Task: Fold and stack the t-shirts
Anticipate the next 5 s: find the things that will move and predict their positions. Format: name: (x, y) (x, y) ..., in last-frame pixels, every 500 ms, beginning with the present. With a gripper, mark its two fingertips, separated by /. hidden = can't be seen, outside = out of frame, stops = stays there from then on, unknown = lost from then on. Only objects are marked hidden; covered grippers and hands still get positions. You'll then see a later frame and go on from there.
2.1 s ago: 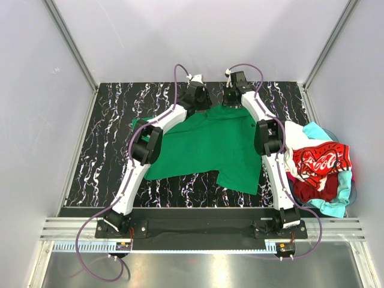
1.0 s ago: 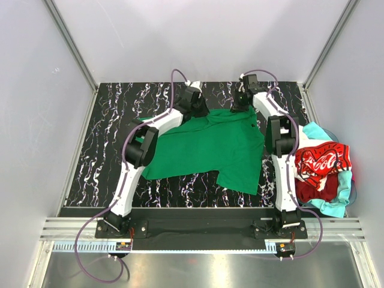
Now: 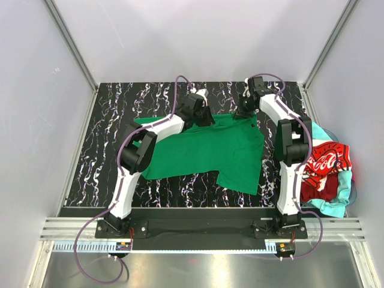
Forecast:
green t-shirt: (203, 149) (203, 149) (203, 149) (203, 149) (201, 142) stops
robot's left gripper: (213, 122)/(215, 122) (214, 133)/(217, 133) (205, 131)/(212, 131) (157, 124)/(162, 122) (150, 118)/(155, 115) (140, 123)/(148, 119) (143, 147)/(147, 146) (142, 155)/(148, 154) (141, 159)/(145, 158) (141, 157)/(141, 157) (135, 164)/(135, 164)
robot's right gripper: (234, 118)/(234, 118) (237, 133)/(238, 133) (243, 129)/(252, 131) (239, 118)/(247, 120) (238, 108)/(246, 110) (238, 114)/(251, 117) (241, 140)/(251, 143) (242, 161)/(253, 166) (240, 162)/(252, 168) (248, 167)/(258, 174) (249, 170)/(256, 175)

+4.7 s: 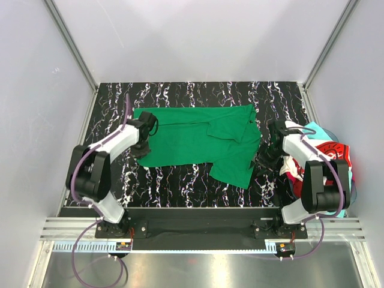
green t-shirt: (200, 140) (200, 141) (200, 142) (200, 143) (199, 144) (199, 144) (199, 144) (199, 144) (198, 143) (196, 135) (195, 130)
robot's left gripper: (139, 159)/(139, 159) (134, 163)/(134, 163) (132, 164)/(132, 164) (133, 171)/(133, 171) (125, 185)/(133, 177) (127, 178)/(135, 170) (128, 181)/(134, 173) (128, 179)/(132, 175) (129, 175)/(129, 175) (129, 158)/(129, 158) (130, 142)/(130, 142)
robot's right gripper: (250, 168)/(258, 174) (249, 170)/(255, 174) (251, 173)/(251, 173) (254, 171)/(254, 171) (253, 167)/(253, 167) (252, 168)/(252, 168) (252, 168)/(252, 168) (252, 168)/(252, 168) (252, 160)/(252, 160) (253, 136)/(253, 136) (255, 122)/(255, 122)

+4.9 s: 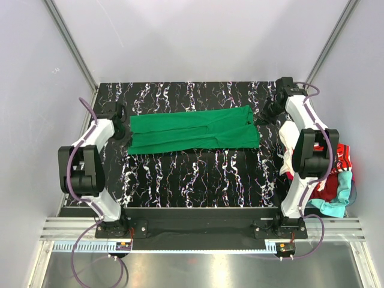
robot's left gripper: (130, 145)/(130, 145) (131, 138)/(131, 138) (132, 135)/(132, 135) (122, 130)/(130, 123) (167, 128)/(171, 126) (210, 130)/(216, 126) (215, 128)/(219, 125) (216, 126)/(220, 123) (211, 125)/(218, 121) (211, 130)/(214, 127) (214, 134)/(219, 131)
robot's right gripper: (255, 124)/(255, 124) (252, 120)/(252, 120) (251, 117)/(251, 117) (248, 112)/(251, 115) (242, 122)/(249, 128) (245, 125)/(251, 130) (244, 124)/(250, 129) (243, 122)/(250, 128) (245, 127)/(252, 133) (250, 131)/(254, 134) (249, 131)/(251, 133)

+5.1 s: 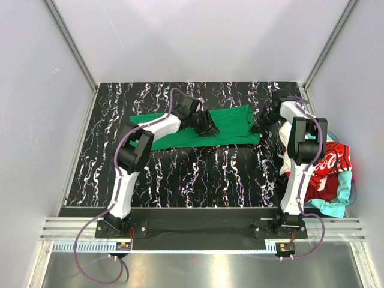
robot's left gripper: (214, 134)/(219, 131) (216, 139)/(220, 136) (220, 135)/(222, 133) (223, 128)/(223, 128) (215, 116)/(215, 116) (215, 116)/(215, 116) (216, 119)/(216, 119) (216, 127)/(216, 127) (213, 135)/(215, 132) (210, 124)/(214, 122) (166, 120)/(173, 118)
robot's right gripper: (249, 131)/(250, 132) (250, 128)/(250, 128) (249, 127)/(249, 127) (248, 121)/(248, 121) (244, 98)/(244, 98) (241, 102)/(241, 102) (243, 114)/(243, 114) (248, 115)/(248, 115) (251, 126)/(252, 127) (250, 121)/(256, 126) (230, 124)/(237, 131)

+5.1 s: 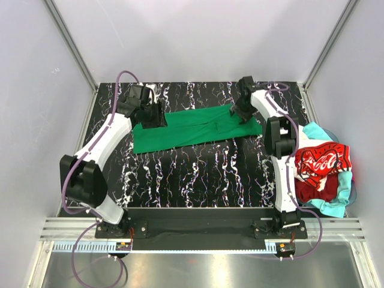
green t-shirt: (196, 127) (200, 123) (203, 129) (205, 141) (197, 144) (192, 145) (198, 145) stops
robot's left gripper: (158, 127)/(167, 126) (159, 143)/(167, 142) (182, 159)/(189, 159) (203, 179)/(212, 178) (184, 148)/(193, 146) (178, 177)/(187, 176) (196, 181)/(205, 179) (178, 180)/(186, 179) (164, 194)/(175, 192) (168, 195)/(178, 193) (176, 199)/(176, 199)
robot's right gripper: (232, 116)/(241, 123) (233, 103)/(249, 110) (237, 105)/(255, 111) (230, 113)/(247, 116) (205, 111)/(221, 109) (206, 99)/(224, 99) (224, 123)/(242, 127) (220, 177)/(230, 180) (219, 195)/(227, 199) (216, 196)/(223, 199) (219, 199)/(219, 199)

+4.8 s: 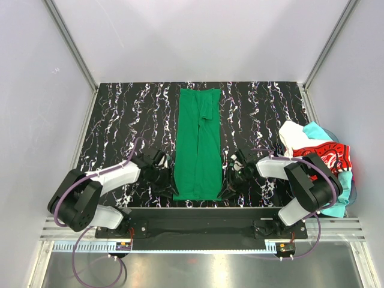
green t-shirt: (199, 146) (199, 147) (200, 148) (200, 134) (202, 127) (202, 125) stops
robot's left gripper: (172, 197)/(179, 195) (177, 201)/(177, 201) (176, 202)/(176, 202) (184, 151)/(184, 151) (184, 132)/(184, 132) (184, 128)/(184, 128) (183, 129)/(185, 127) (183, 117)/(185, 116) (195, 138)/(196, 137) (194, 139)/(195, 138) (190, 157)/(191, 157)
robot's right gripper: (218, 198)/(221, 199) (221, 202)/(221, 202) (223, 203)/(223, 203) (220, 155)/(220, 155) (222, 131)/(222, 131) (222, 127)/(222, 127) (220, 123)/(223, 125) (224, 124)/(227, 126) (207, 126)/(208, 126) (210, 122)/(212, 124) (207, 150)/(207, 150)

